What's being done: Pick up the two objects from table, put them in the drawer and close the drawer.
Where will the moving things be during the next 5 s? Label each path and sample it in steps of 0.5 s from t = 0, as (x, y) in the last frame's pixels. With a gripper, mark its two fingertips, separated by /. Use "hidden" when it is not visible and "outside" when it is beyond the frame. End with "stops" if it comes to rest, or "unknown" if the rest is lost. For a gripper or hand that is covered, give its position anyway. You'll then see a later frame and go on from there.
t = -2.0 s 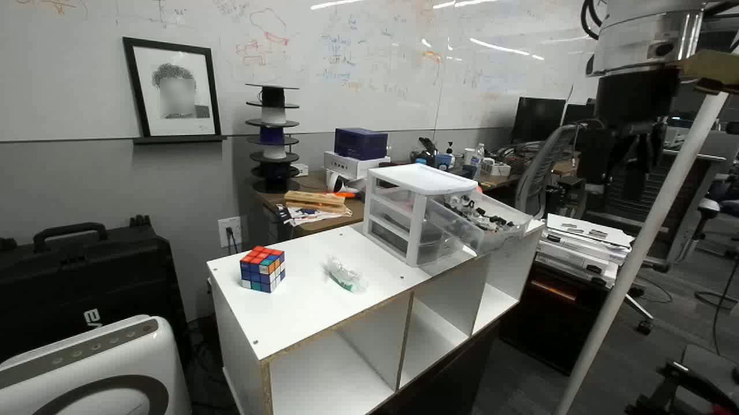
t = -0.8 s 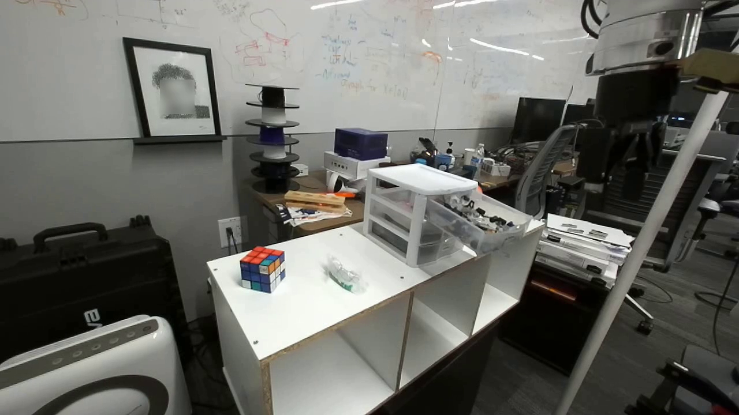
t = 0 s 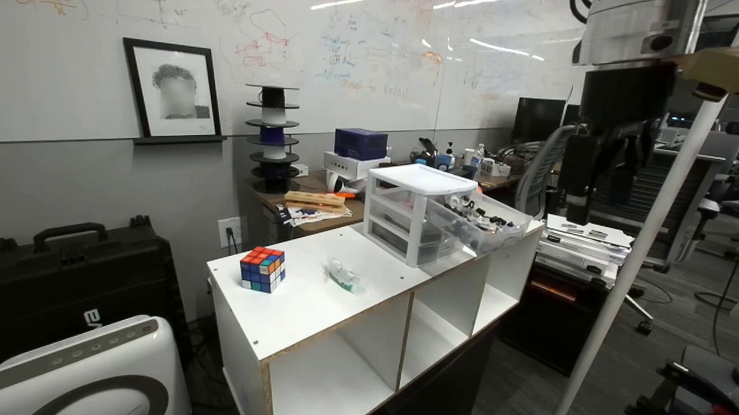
small clear plastic bag: (344, 274) (344, 274) (344, 274) (344, 274) (344, 274) (344, 274) (342, 275) (341, 276) (366, 263) (410, 236) (483, 195)
gripper: (615, 202)/(578, 221) (531, 197)/(486, 210) (454, 208)/(414, 223) (391, 234)/(351, 253) (384, 253)/(345, 271) (365, 263)/(327, 281) (347, 280)/(322, 293) (341, 281)/(336, 284) (348, 287)/(342, 291) (387, 248)/(379, 251) (480, 200)/(472, 201)

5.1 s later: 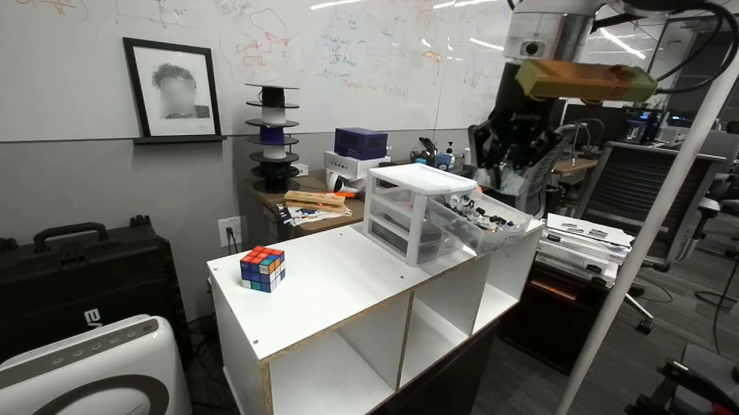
small clear plastic bag: (506, 182) (516, 176) (480, 200) (461, 211) stops
gripper: (500, 189)/(493, 189) (517, 177)/(510, 176) (469, 213)/(463, 213) (459, 216)/(447, 217) (479, 192)/(443, 198) (514, 157)/(476, 170) (537, 115)/(513, 130) (534, 123)/(511, 140) (524, 109)/(508, 125) (510, 125)/(506, 141) (466, 180)/(470, 192)

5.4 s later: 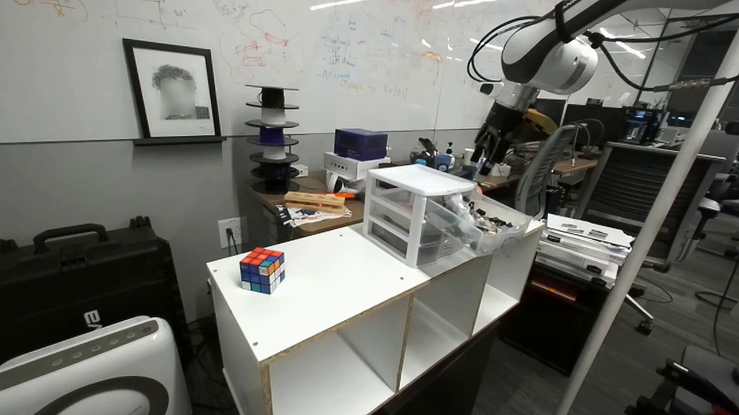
small dark object: hidden hidden hidden hidden hidden hidden hidden hidden (480, 170) (496, 151) (510, 148)
gripper: (474, 163)/(483, 175) (490, 176)/(505, 187) (489, 196)/(506, 207) (481, 206)/(496, 218) (472, 207)/(486, 220) (470, 212)/(479, 220) (472, 214)/(475, 217) (472, 202)/(474, 205) (477, 164)/(478, 168) (494, 146)/(496, 149) (513, 141)/(516, 145)

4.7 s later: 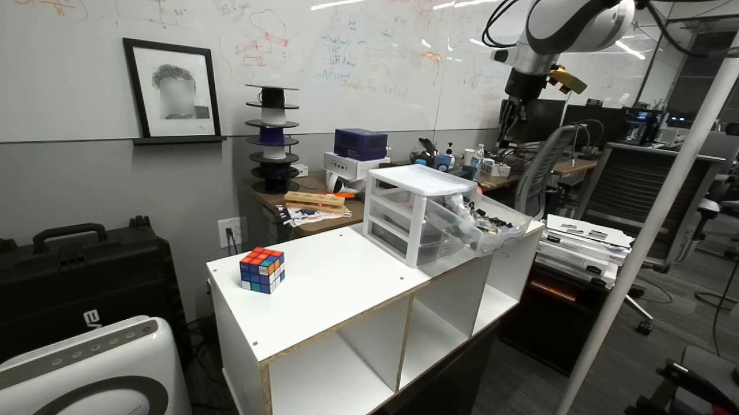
small dark object: (501, 145) (515, 150) (496, 180) (486, 200) (484, 212) stops
gripper: (500, 144)/(502, 147) (517, 144)/(521, 148) (498, 176)/(503, 181) (480, 201)/(484, 207) (472, 185)/(486, 203) (500, 141)/(515, 173) (575, 172)/(580, 204) (611, 200)/(597, 225) (613, 242)/(587, 260) (572, 248)/(561, 253) (538, 247)/(537, 248)

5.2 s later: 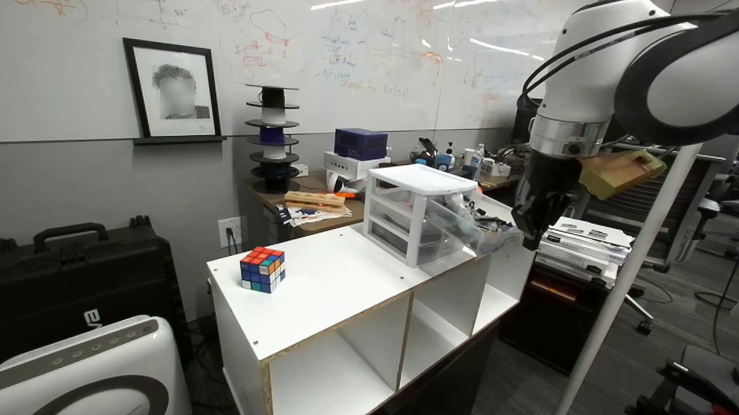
small dark object: (483, 217) (479, 217) (472, 212) (464, 204) hidden hidden hidden hidden hidden hidden hidden
clear plastic drawer: (477, 220) (471, 220) (461, 215) (446, 205) (436, 201) (426, 196) stops
gripper: (530, 246)/(528, 247) (519, 244)/(518, 245) (515, 243)/(514, 244) (488, 213)/(487, 213) (474, 207)/(474, 207) (470, 207)/(470, 207) (466, 205)/(466, 205) (466, 205)/(465, 205) (462, 222)/(462, 222) (547, 191)/(547, 192) (646, 102)/(646, 102)

